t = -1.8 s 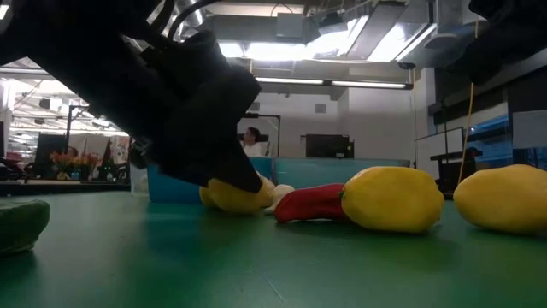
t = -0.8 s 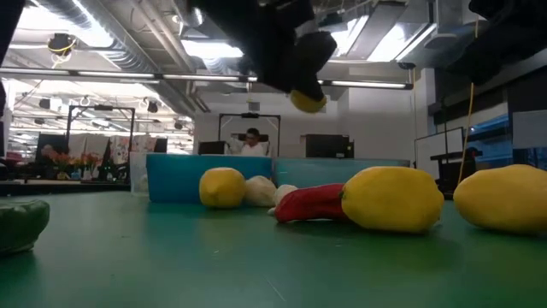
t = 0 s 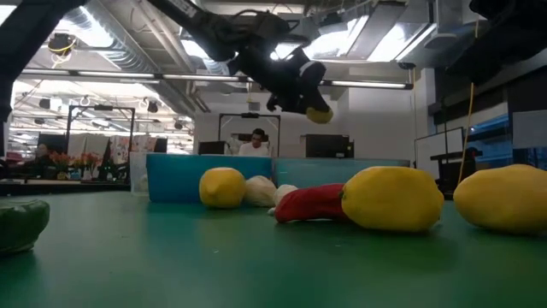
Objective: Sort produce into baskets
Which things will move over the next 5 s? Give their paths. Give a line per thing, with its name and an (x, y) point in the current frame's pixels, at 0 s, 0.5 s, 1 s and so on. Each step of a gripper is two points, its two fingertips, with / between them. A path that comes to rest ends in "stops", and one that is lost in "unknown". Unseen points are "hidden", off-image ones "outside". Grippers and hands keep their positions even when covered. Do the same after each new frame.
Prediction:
yellow lemon: (319, 113) (329, 126) (337, 139) (341, 152) hidden hidden hidden hidden hidden hidden hidden
robot's left gripper: (318, 113)/(328, 109) (331, 131)/(342, 128) (334, 133)/(346, 129) (334, 134)/(347, 130) (343, 115)/(355, 110) (362, 34)/(355, 10) (292, 92)/(302, 88) (210, 131)/(239, 127) (217, 170)/(251, 170) (192, 195)/(227, 197) (196, 191)/(229, 193)

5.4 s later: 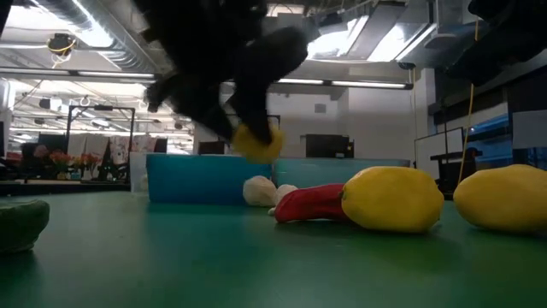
yellow lemon: (258, 142) (335, 112) (346, 113) (357, 128) (361, 134) (362, 137) hidden hidden hidden hidden hidden
robot's left gripper: (242, 144)/(269, 142) (326, 112)/(345, 110) (339, 114)/(354, 106) (353, 133)/(369, 126) (351, 138)/(366, 135) (350, 140)/(365, 137) (351, 140)/(371, 137) (368, 90)/(389, 82) outside outside outside
robot's right gripper: (469, 51)/(450, 71) (469, 51)/(450, 71) (469, 51)/(450, 71) (469, 51)/(450, 71) (469, 51)/(450, 71) (469, 51)/(450, 70) (469, 50)/(450, 70) (468, 50)/(450, 70) (463, 53)/(447, 72) (461, 63)/(445, 82) (461, 62)/(445, 82)

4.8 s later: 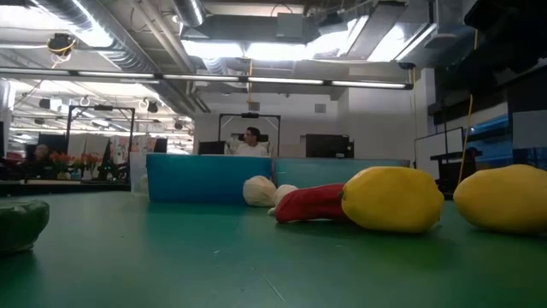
yellow lemon: (392, 199) (392, 199) (392, 199) (390, 199) (376, 199) (363, 191) (348, 151) (333, 110) (348, 110) (347, 151) hidden
robot's left gripper: outside (349, 34)/outside (382, 139)/(421, 126) (403, 163)/(445, 141) (379, 202)/(415, 182) (378, 207)/(406, 189) (377, 110)/(396, 92) (335, 101)/(350, 92) (350, 104)/(364, 97) (345, 142)/(361, 138) (367, 120)/(384, 112)

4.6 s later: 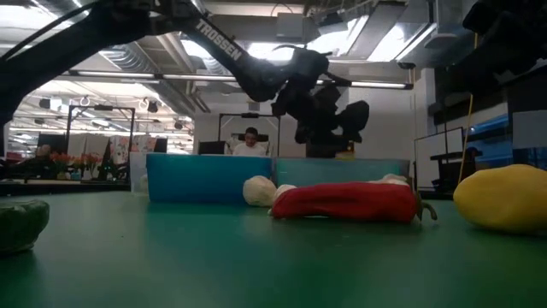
yellow lemon: (508, 199) (508, 199) (508, 199) (508, 199) (508, 199) (510, 198) (492, 168) (445, 92) (394, 70) (355, 94) (343, 143)
robot's left gripper: (344, 142)/(361, 139) (375, 104)/(389, 96) (460, 80)/(467, 69) (492, 135)/(498, 136) (493, 178)/(500, 179) (500, 195)/(509, 192) (501, 193)/(507, 189) (470, 92)/(477, 76) (370, 47)/(378, 40) (352, 96)/(362, 95) (333, 121)/(347, 118)

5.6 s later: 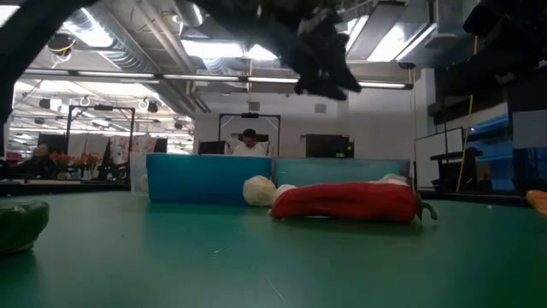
red chili pepper: (350, 202) (350, 202) (350, 202) (350, 202) (350, 202) (354, 200) (357, 173) (359, 128) (344, 133) (325, 151) (306, 169)
robot's left gripper: (347, 96)/(360, 88) outside outside (282, 78)/(292, 65) (333, 149)/(340, 142) (335, 205)/(340, 205) (334, 209)/(336, 209) (343, 154)/(346, 147) (279, 97)/(283, 92) (279, 95)/(283, 93) (297, 112)/(303, 109)

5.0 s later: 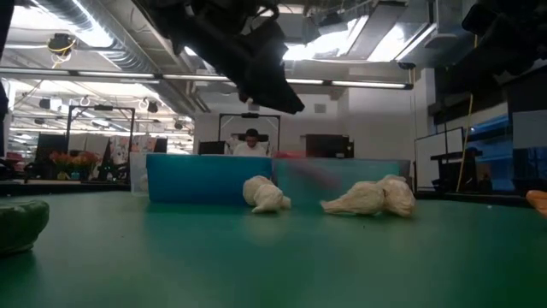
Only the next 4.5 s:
red chili pepper: (306, 169) (309, 180) (313, 190) stops
robot's left gripper: (297, 112)/(303, 109) (319, 85)/(324, 75) (345, 19)/outside (434, 85)/(437, 77) (499, 109)/(506, 107) (534, 134)/(545, 135) (537, 141)/outside outside (529, 211)/(539, 212) (535, 182)/(544, 178)
robot's right gripper: (453, 69)/(442, 87) (452, 69)/(441, 87) (485, 44)/(459, 72) (482, 63)/(458, 89) (460, 83)/(445, 101) (447, 92)/(438, 106) stops

